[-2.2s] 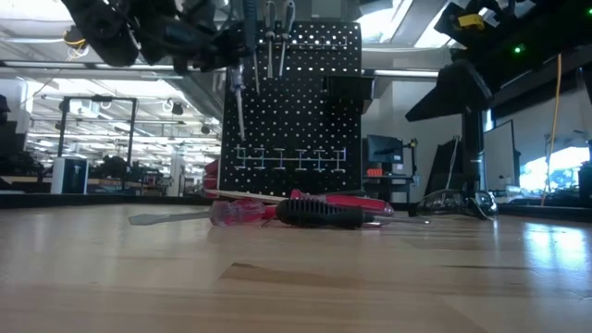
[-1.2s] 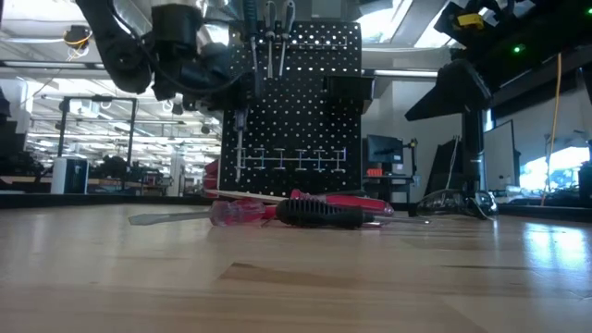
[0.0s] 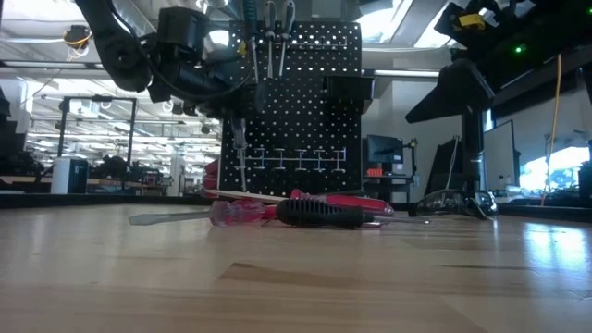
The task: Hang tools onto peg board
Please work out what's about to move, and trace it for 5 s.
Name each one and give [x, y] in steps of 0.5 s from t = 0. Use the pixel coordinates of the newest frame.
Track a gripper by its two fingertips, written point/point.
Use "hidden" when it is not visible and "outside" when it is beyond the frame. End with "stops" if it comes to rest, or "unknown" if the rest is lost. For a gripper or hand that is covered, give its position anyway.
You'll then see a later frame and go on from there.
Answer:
black-handled flathead screwdriver: [303, 199] [303, 199] [303, 199] [303, 199] [303, 199] [303, 199] [303, 199] [301, 184] [296, 159] [291, 143] [277, 120]
robot's left gripper: [244, 112]/[255, 112] [255, 85]/[266, 86] [241, 21]/[250, 17] [242, 57]/[248, 52] [246, 73]/[252, 71] [246, 74]/[251, 71] [245, 74]/[251, 72] [245, 74]/[251, 72] [245, 75]/[251, 72] [263, 77]/[269, 66] [288, 108]/[291, 110]
robot's right gripper: [407, 118]/[411, 115] [406, 116]/[409, 113] [406, 118]/[409, 115] [393, 138]/[395, 136] [372, 166]/[374, 171] [355, 190]/[357, 189] [347, 200]/[348, 202] [348, 202]/[348, 202] [345, 163]/[345, 165] [344, 142]/[344, 144] [334, 114]/[332, 117]

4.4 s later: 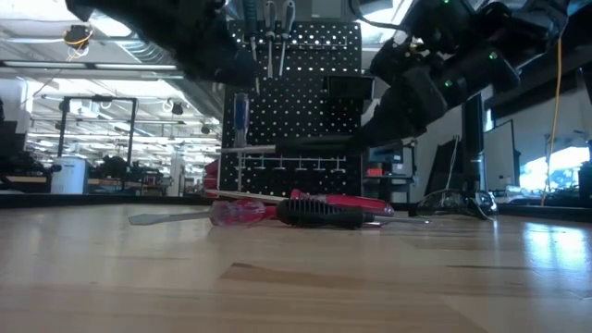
black-handled flathead screwdriver: [294, 148] [280, 124] [270, 109] [267, 107] [267, 91] [271, 39] hidden hidden hidden hidden [290, 10]
robot's left gripper: [255, 81]/[261, 72] [279, 111]/[281, 113] [299, 110]/[301, 107] [302, 110]/[303, 107] [304, 94]/[305, 90] outside outside outside outside outside outside
robot's right gripper: [347, 145]/[346, 147] [334, 118]/[333, 122] [326, 98]/[325, 103] [327, 100]/[326, 104] [349, 67]/[343, 79] [383, 20]/[374, 37] outside outside outside outside outside

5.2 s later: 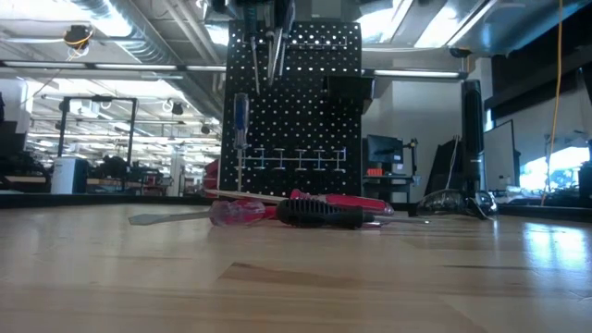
black-handled flathead screwdriver: [280, 19] [287, 59] [280, 86] [274, 93] [273, 93] [271, 98] [270, 102] [271, 102] [272, 102] [272, 91] [275, 58]
robot's left gripper: outside [290, 43]/[299, 42] [286, 69]/[295, 70] [275, 79]/[283, 81] [273, 77]/[281, 79] [271, 90]/[279, 91] [269, 95]/[279, 96] [270, 97]/[279, 97] [269, 99]/[279, 100] [275, 83]/[284, 84] [273, 41]/[282, 41]
robot's right gripper: outside [402, 61]/[402, 62] stops

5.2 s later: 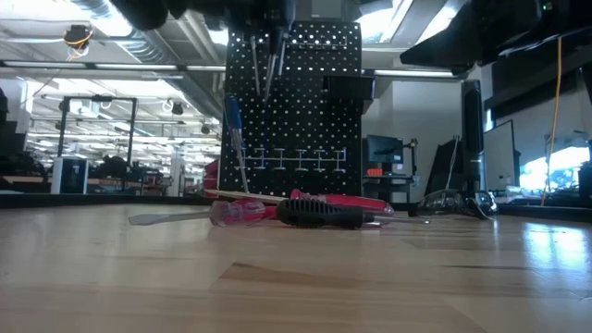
black-handled flathead screwdriver: [276, 42] [285, 33] [290, 25] [281, 17] [269, 27] [267, 37] [267, 47] [266, 57] [266, 64] [266, 71] [263, 79]
gray and black screwdriver: hidden [344, 191] [385, 208] [393, 212] stops
black ribbed screwdriver: [350, 216] [350, 216] [362, 219] stops
robot's left gripper: [276, 20]/[285, 20] [292, 4]/[301, 4] outside outside outside outside [275, 9]/[275, 1] [276, 20]/[276, 13] [275, 29]/[275, 22] [275, 32]/[275, 23] [208, 37]/[209, 28]
robot's right gripper: [402, 58]/[402, 59] [401, 35]/[400, 37] [398, 42]/[392, 54] outside outside outside outside outside outside outside outside

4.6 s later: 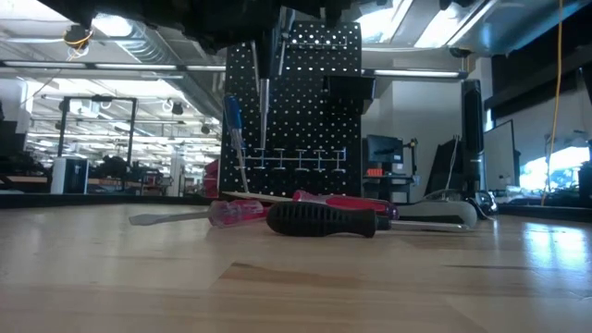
black-handled flathead screwdriver: [265, 72] [263, 81] [260, 89] [259, 99] [258, 117] [260, 118] [261, 128] [263, 138] [263, 139] [260, 143] [260, 143]
robot's left gripper: [273, 30]/[275, 20] [192, 45]/[194, 37] [179, 69]/[183, 63] stops
robot's right gripper: outside outside [248, 31]/[258, 34] [254, 49]/[264, 51] [252, 77]/[262, 78] [254, 82]/[265, 85] [258, 85]/[268, 87] [257, 95]/[267, 98] [254, 99]/[267, 102] [251, 81]/[269, 86] [247, 34]/[263, 40]

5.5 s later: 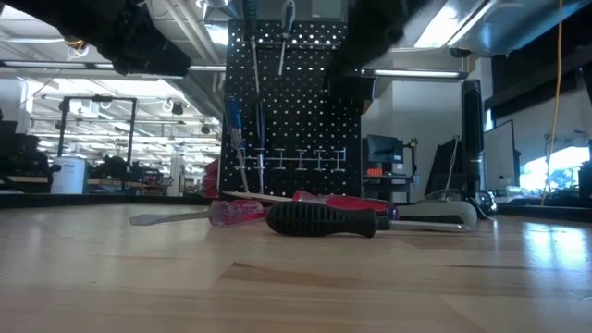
gray and black screwdriver: [393, 212] [393, 212] [393, 212] [393, 212] [382, 200] [371, 189] [337, 143] [318, 116] [319, 116] [320, 117] [319, 125]
robot's left gripper: [188, 71]/[191, 63] [194, 90]/[197, 84] [199, 92]/[202, 87] [201, 89]/[204, 83] [201, 89]/[204, 84] [201, 89]/[204, 84] [223, 78]/[223, 74] [266, 96]/[265, 101] [266, 126]/[259, 136] [266, 128]/[264, 131] [270, 130]/[269, 131]
robot's right gripper: [326, 73]/[331, 78] [374, 134]/[368, 140] [443, 177]/[432, 183] [432, 195]/[427, 199] [442, 220]/[436, 220] [435, 218]/[435, 216] [385, 132]/[384, 135] [377, 123]/[376, 126] [377, 123]/[376, 126] [378, 124]/[377, 127] [359, 106]/[360, 114]

